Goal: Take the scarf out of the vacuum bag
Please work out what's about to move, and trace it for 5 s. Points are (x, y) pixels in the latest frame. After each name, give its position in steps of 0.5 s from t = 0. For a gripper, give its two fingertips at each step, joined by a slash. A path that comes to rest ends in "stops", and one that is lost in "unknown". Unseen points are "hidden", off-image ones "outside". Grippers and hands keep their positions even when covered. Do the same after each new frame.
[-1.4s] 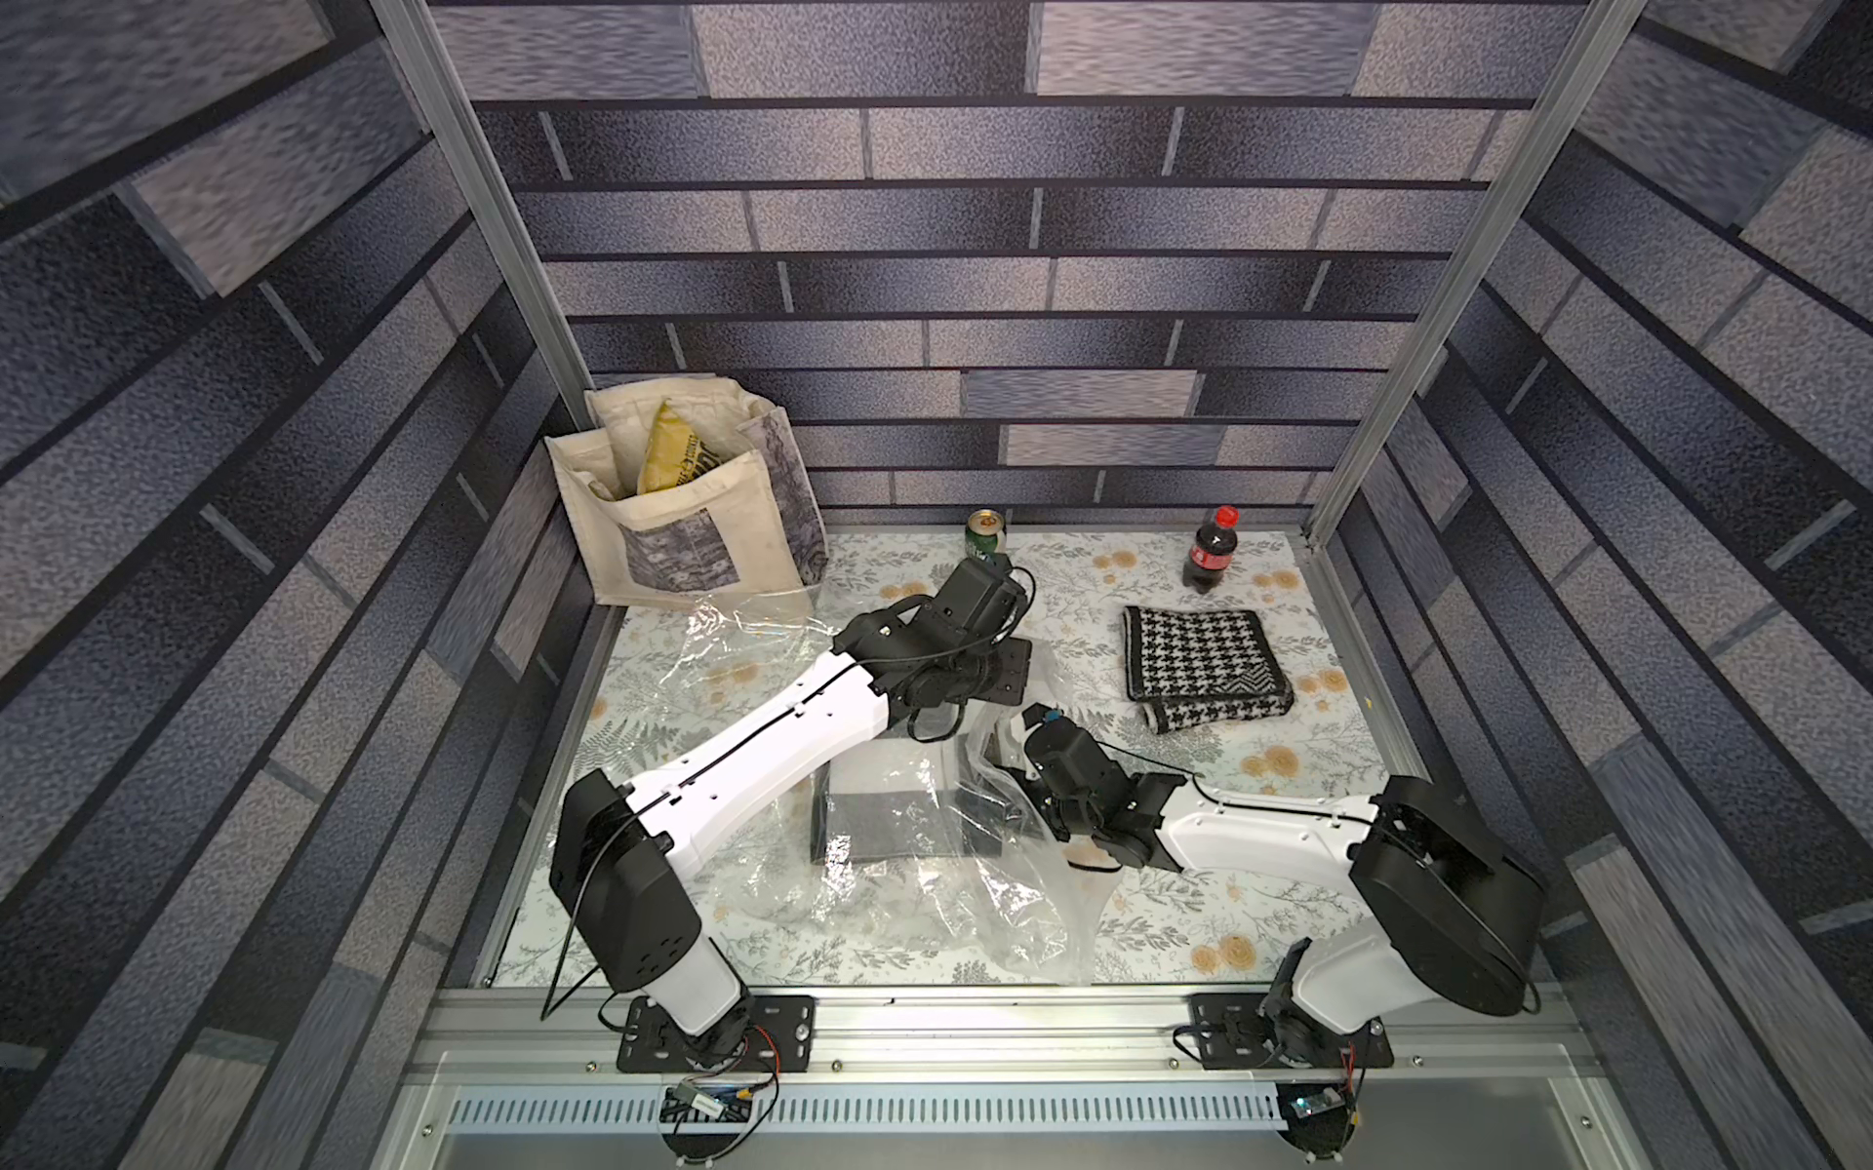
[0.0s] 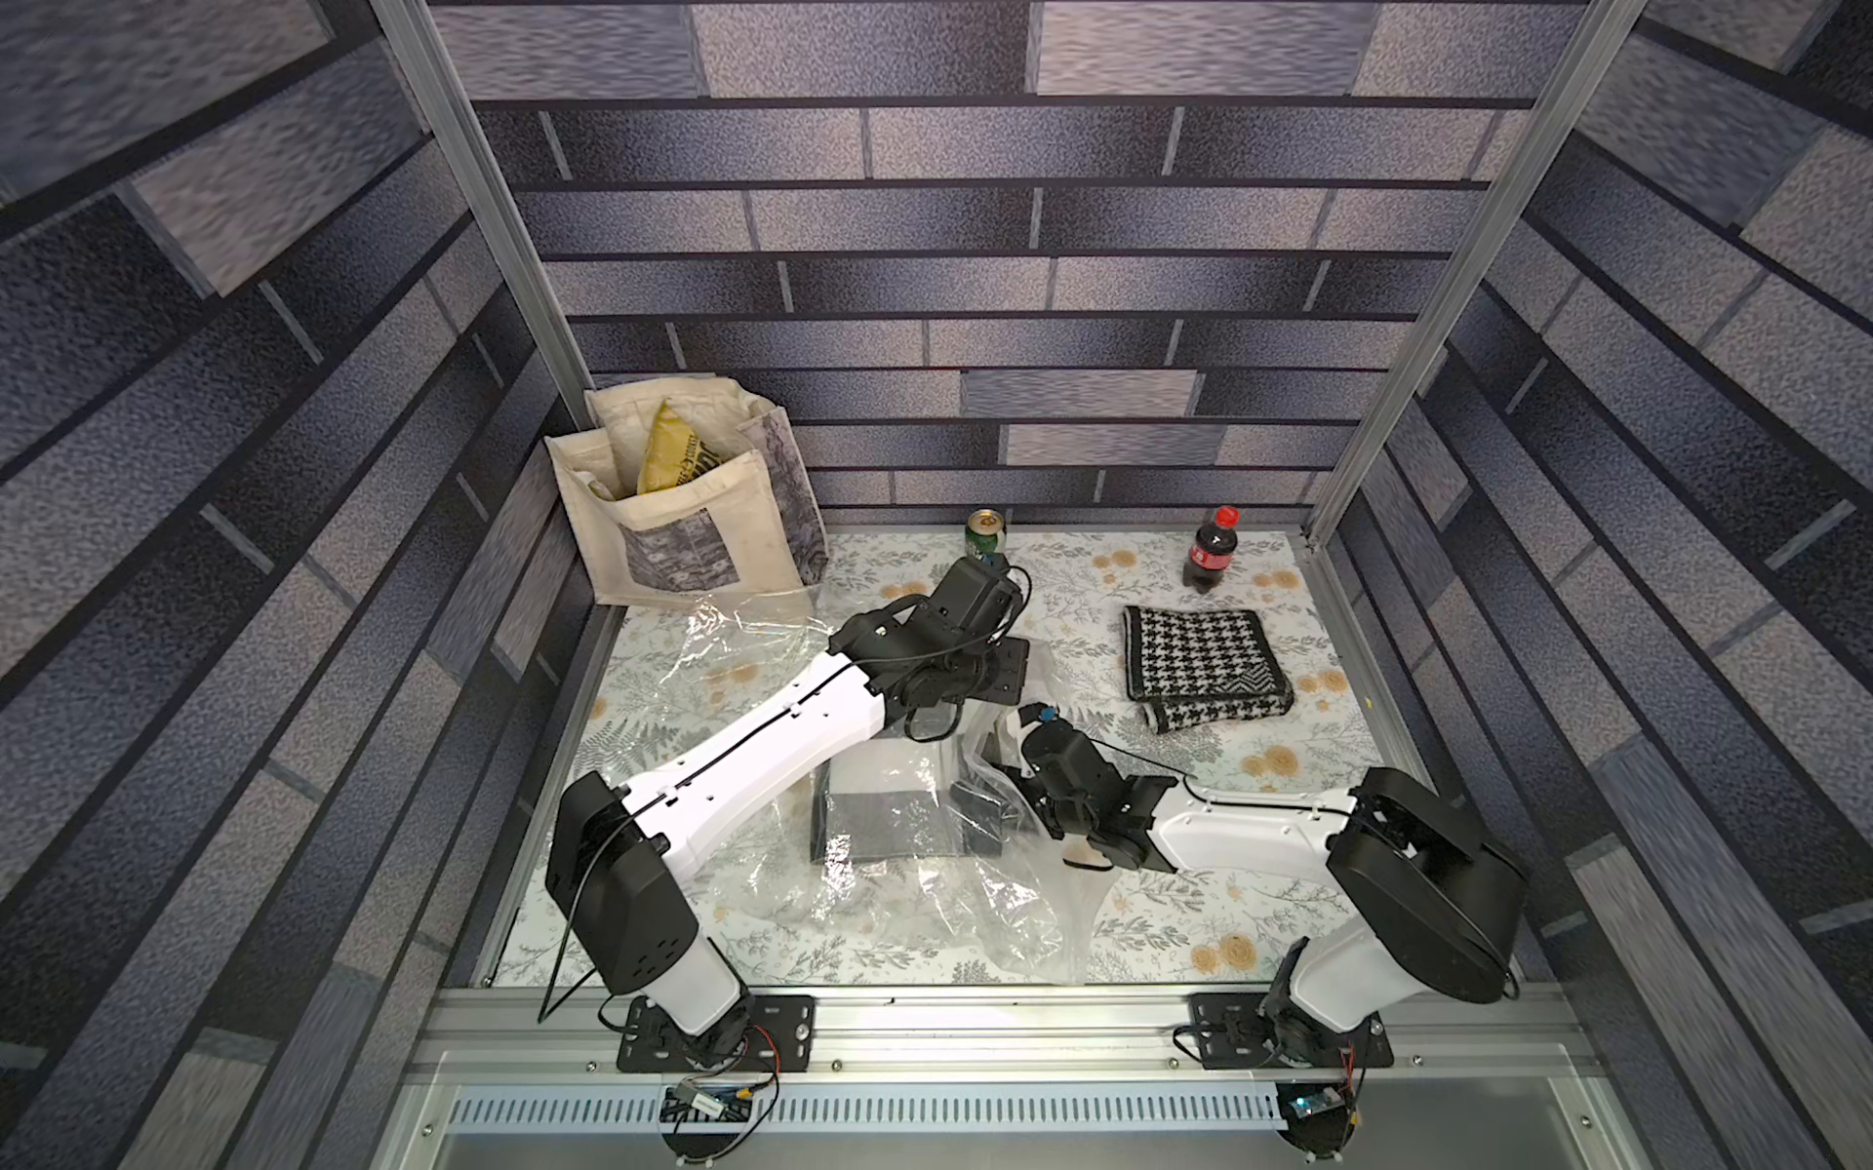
grey and white checked scarf: (910, 781) (901, 778) (892, 776) (903, 779) (937, 790) (971, 797) (1008, 796) (1041, 793) (1105, 773) (1161, 740) (1224, 701)
clear plastic vacuum bag: (849, 790) (843, 787) (838, 787) (843, 789) (860, 794) (873, 798) (882, 801) (889, 801) stops
right gripper: (957, 760)/(966, 804) (957, 752)/(954, 790) (962, 752)/(959, 785) (980, 750)/(981, 769) (1009, 747)/(1012, 761) (1039, 746)/(1042, 760) (1073, 744)/(1076, 758) (1101, 743)/(1104, 758) (1154, 731)/(1157, 746) (1218, 687)/(1221, 702) (1289, 635)/(1292, 650)

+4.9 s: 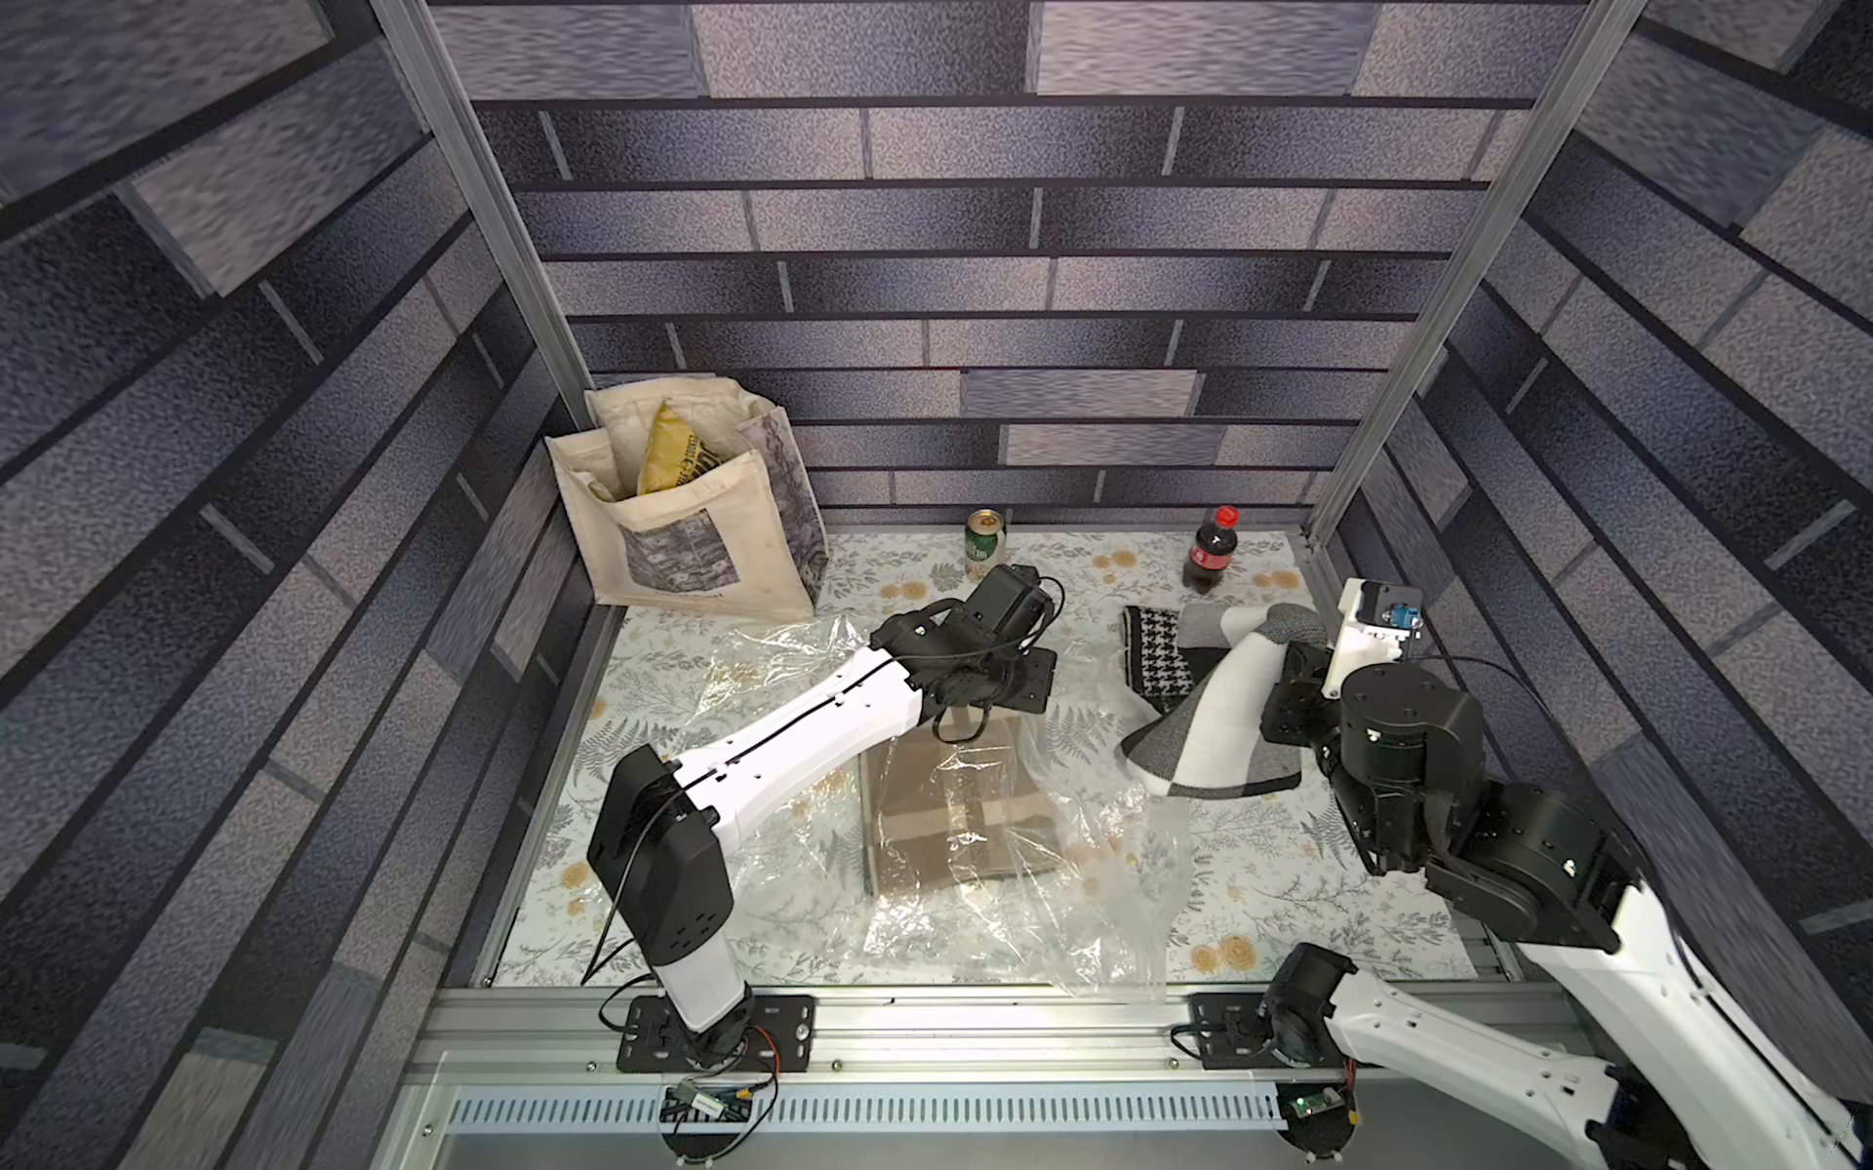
grey and white checked scarf: (1220, 708) (1244, 658) (1317, 667) (1324, 647) (1304, 609) (1225, 653) (1197, 656) stops
left gripper: (1042, 708)/(1051, 696) (1030, 720)/(1039, 708) (1024, 720)/(1033, 708) (1022, 720)/(1031, 708) (1019, 718)/(1028, 706) (1018, 722)/(1027, 710) (1022, 724)/(1031, 712) (1041, 747)/(1050, 735) (1041, 755)/(1049, 741) (1002, 739)/(1005, 715) (1056, 760)/(1059, 739)
right gripper: (1285, 643)/(1288, 658) (1314, 579)/(1317, 594) (1323, 614)/(1326, 629) (1351, 586)/(1352, 600) (1355, 547)/(1353, 562) (1231, 614)/(1227, 630) (1196, 620)/(1191, 646) (1221, 649)/(1218, 700) (1186, 698)/(1220, 748) stops

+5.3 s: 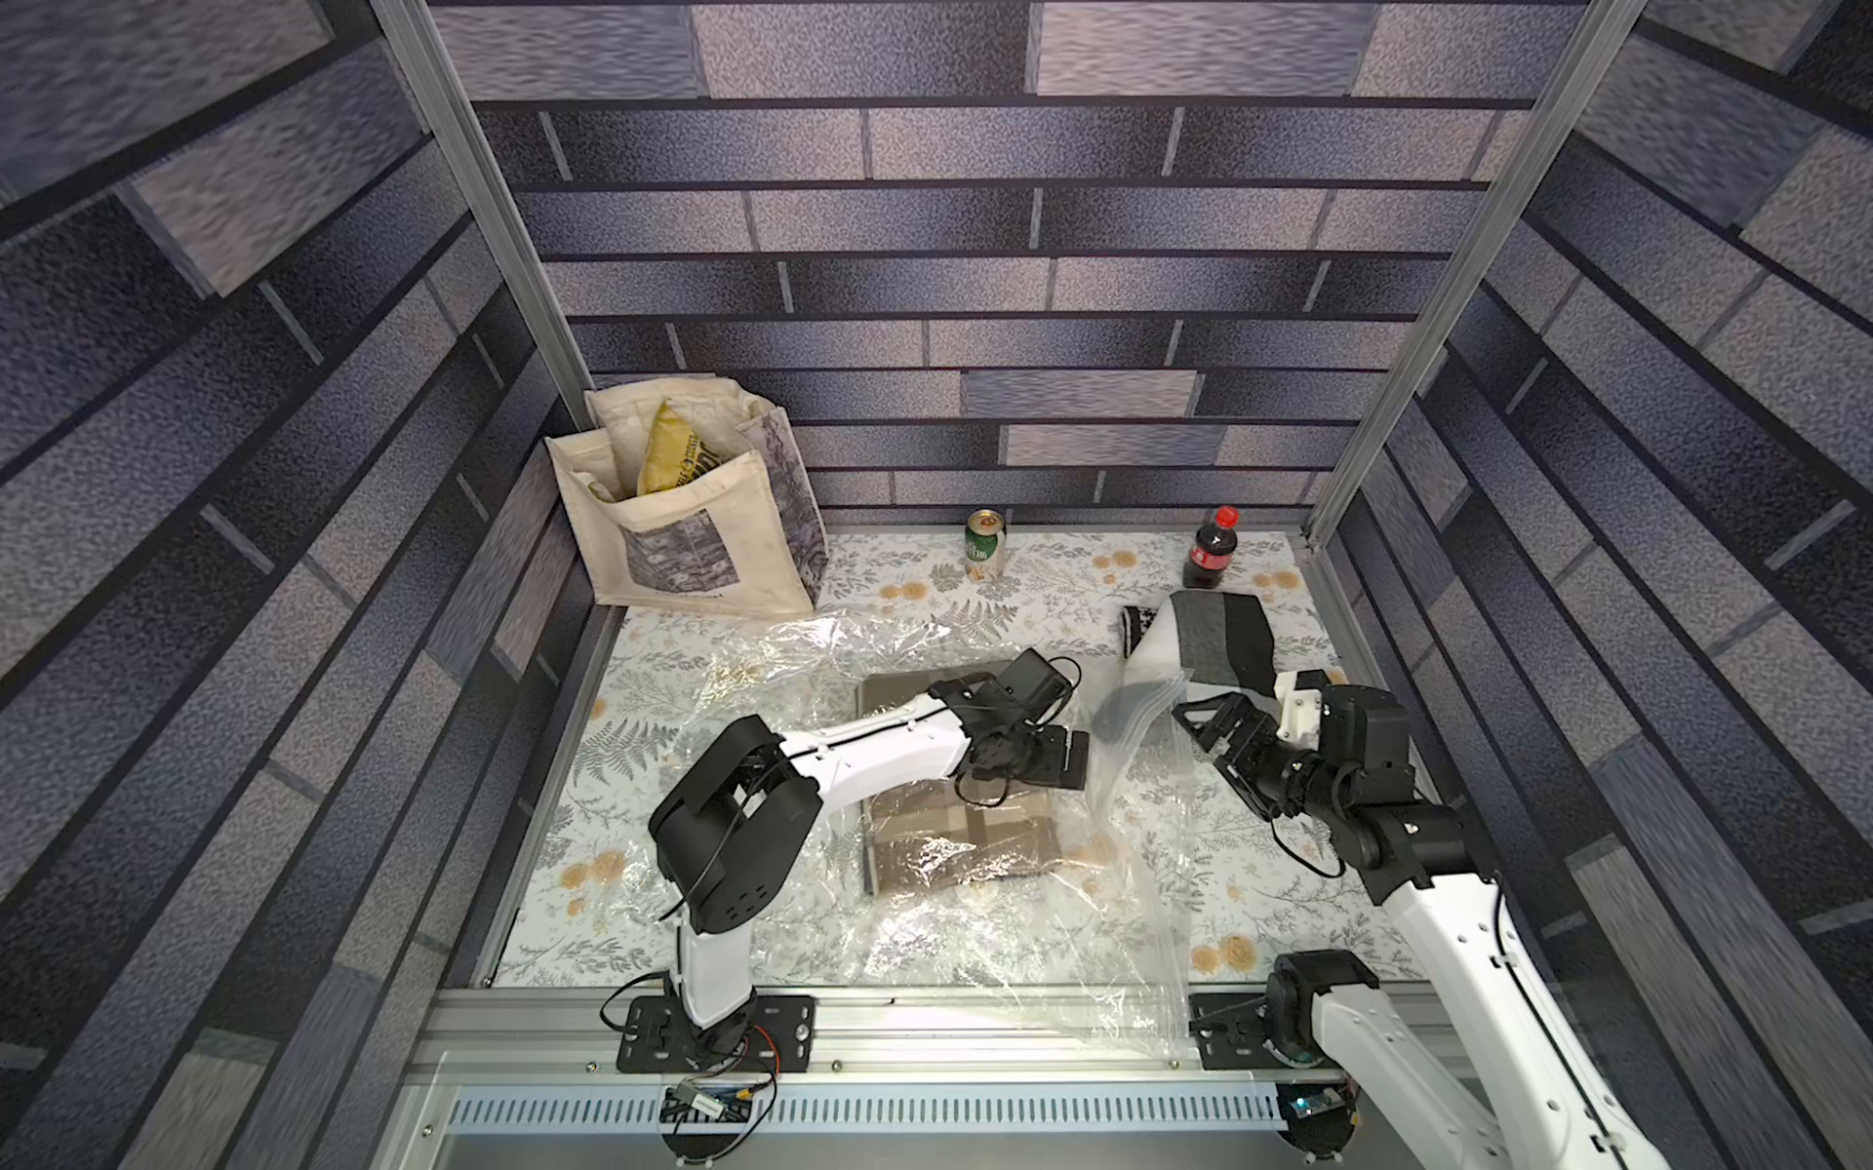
clear plastic vacuum bag: (910, 813) (910, 816) (834, 808) (806, 809) (784, 810) stops
brown plaid scarf: (957, 781) (957, 781) (867, 770) (829, 772) (799, 775) stops
left gripper: (1086, 772)/(1089, 752) (1127, 780)/(1130, 763) (1026, 745)/(1026, 731) (1021, 726)/(1021, 713) (1026, 710)/(1026, 699) (1036, 708)/(1036, 698) (1050, 718)/(1050, 708) (1055, 720)/(1055, 709) (1057, 720)/(1057, 708) (1072, 724)/(1072, 714) (1130, 745)/(1118, 729)
right gripper: (1174, 708)/(1214, 760) (1174, 711)/(1214, 763) (1182, 708)/(1223, 761) (1167, 688)/(1199, 745) (1152, 671)/(1174, 732) (1148, 675)/(1166, 736) (1175, 677)/(1189, 730) (1206, 684)/(1214, 724) (1234, 690)/(1237, 717) (1247, 673)/(1249, 689) (1257, 637)/(1257, 651)

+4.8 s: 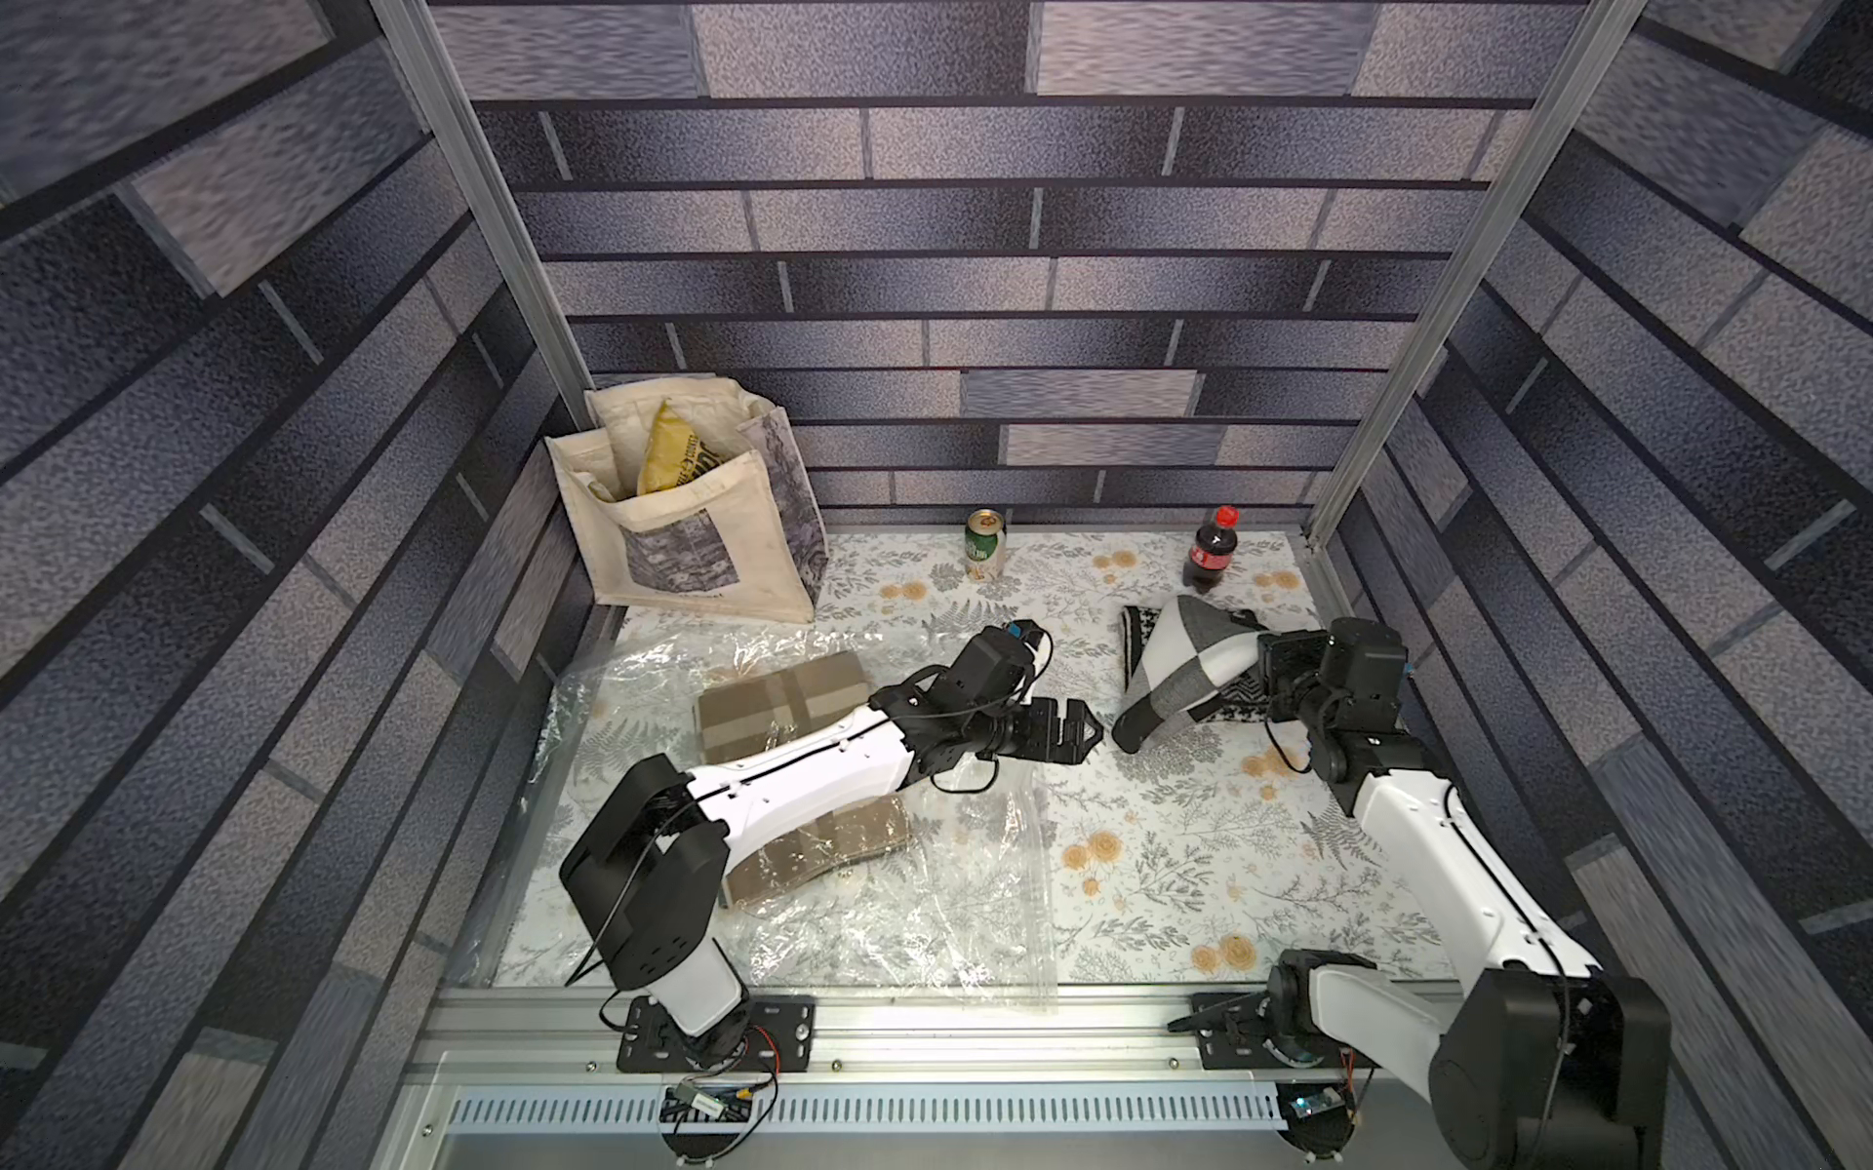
grey and white checked scarf: (1188, 664) (1188, 664) (1196, 659) (1204, 643) (1204, 633) (1201, 639) (1216, 624) (1176, 601) (1150, 591) (1158, 697) (1165, 698)
left gripper: (1103, 734)/(1103, 725) (1182, 766)/(1147, 737) (1189, 709)/(1168, 690) (1208, 662)/(1194, 648) (1182, 648)/(1175, 631) (1143, 691)/(1142, 663) (1030, 655)/(1037, 595) (990, 653)/(996, 590) (989, 659)/(998, 598) (995, 676)/(1003, 617) (1019, 698)/(1023, 648)
right gripper: (1258, 638)/(1258, 652) (1255, 635)/(1255, 649) (1264, 629)/(1264, 644) (1275, 603)/(1275, 618) (1264, 565)/(1264, 579) (1235, 550)/(1235, 565) (1267, 542)/(1264, 557) (1196, 518)/(1194, 532) (1233, 549)/(1231, 566) (1233, 671)/(1235, 689) (1259, 685)/(1268, 705)

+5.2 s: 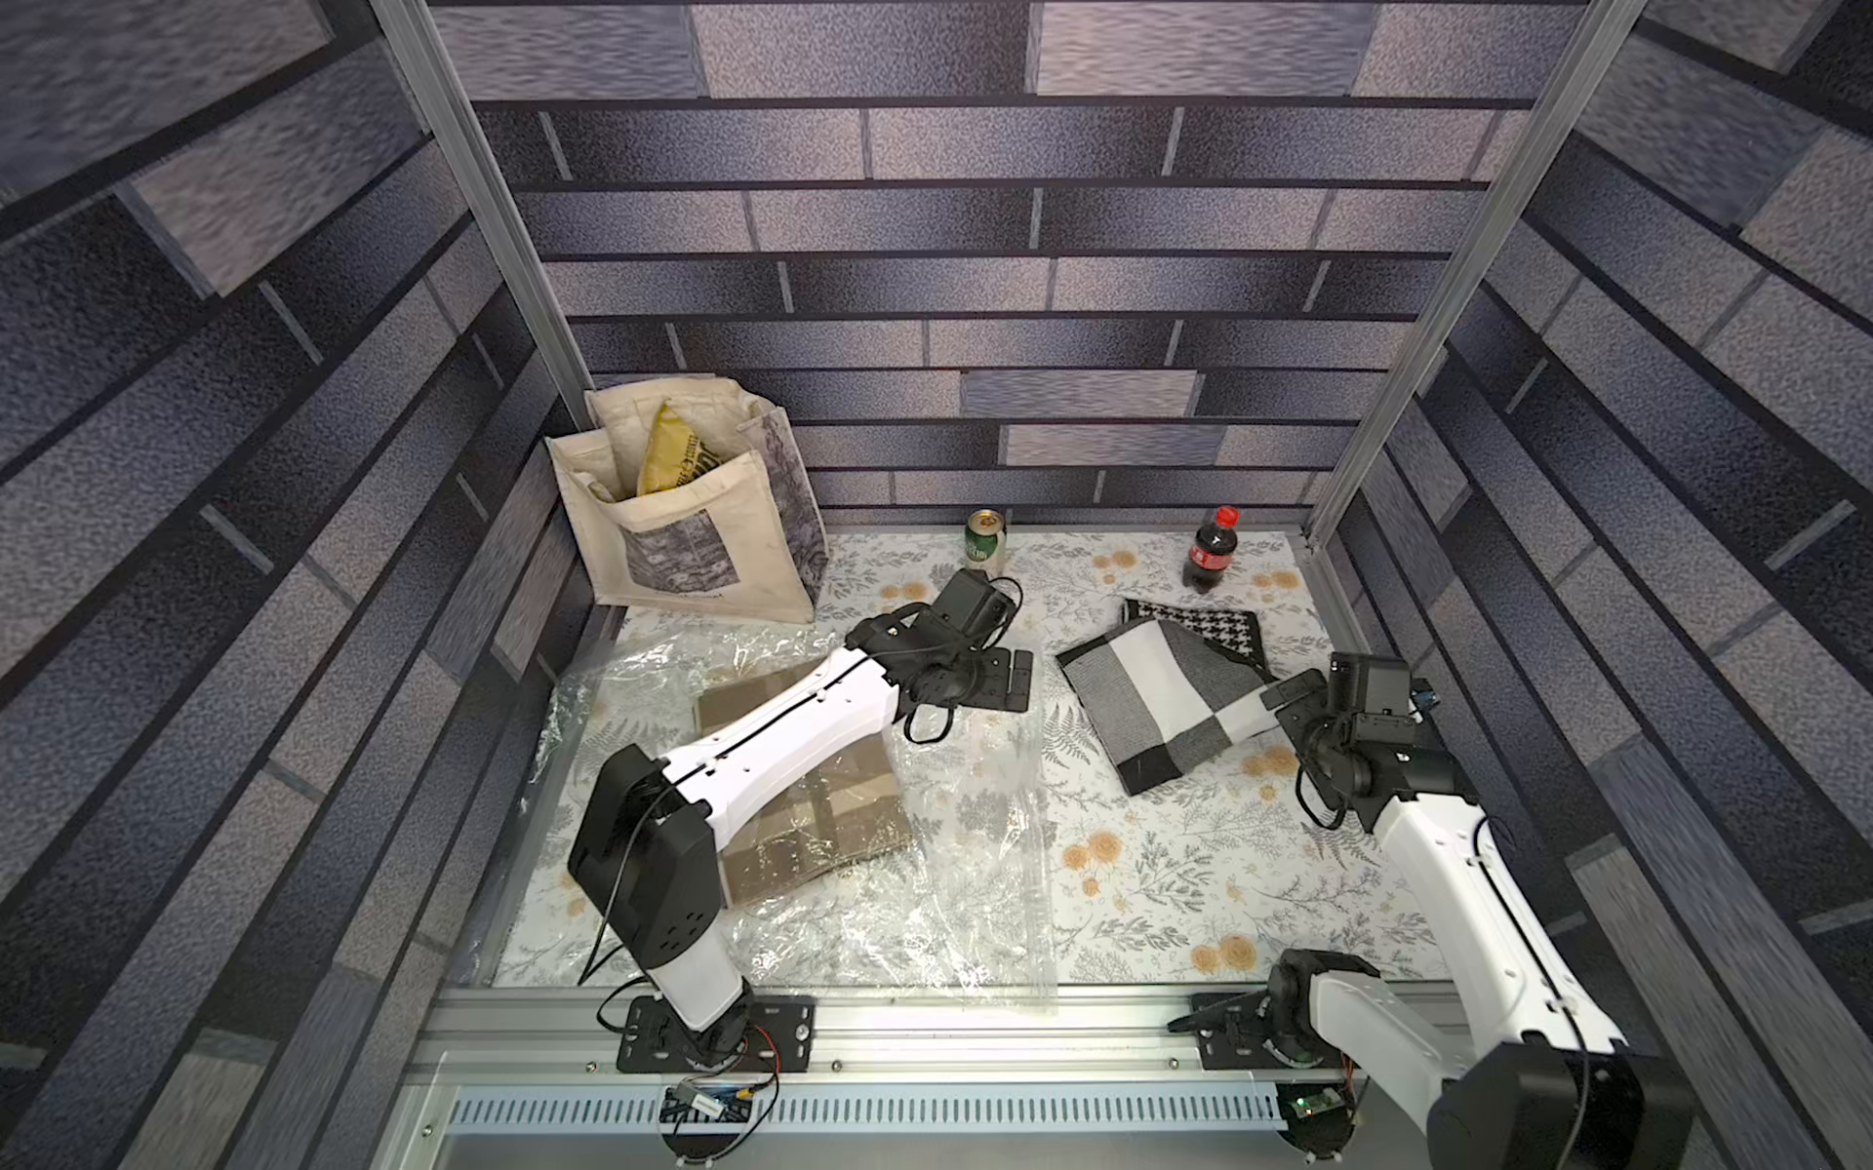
left gripper: (1027, 705)/(1030, 658) (1085, 798)/(1055, 784) (1056, 810)/(1026, 806) (1032, 798)/(1016, 795) (1016, 760)/(1004, 758) (971, 762)/(959, 760) (938, 768)/(927, 765) (946, 768)/(934, 766) (950, 766)/(938, 766) (942, 769)/(931, 769) (936, 775)/(925, 775)
right gripper: (1267, 690)/(1279, 711) (1253, 720)/(1290, 697) (1247, 733)/(1293, 704) (1217, 725)/(1259, 722) (1106, 713)/(1138, 756) (983, 727)/(1009, 761) (949, 737)/(967, 770) (957, 731)/(985, 771) (951, 736)/(973, 777) (932, 752)/(944, 790) (922, 758)/(936, 796)

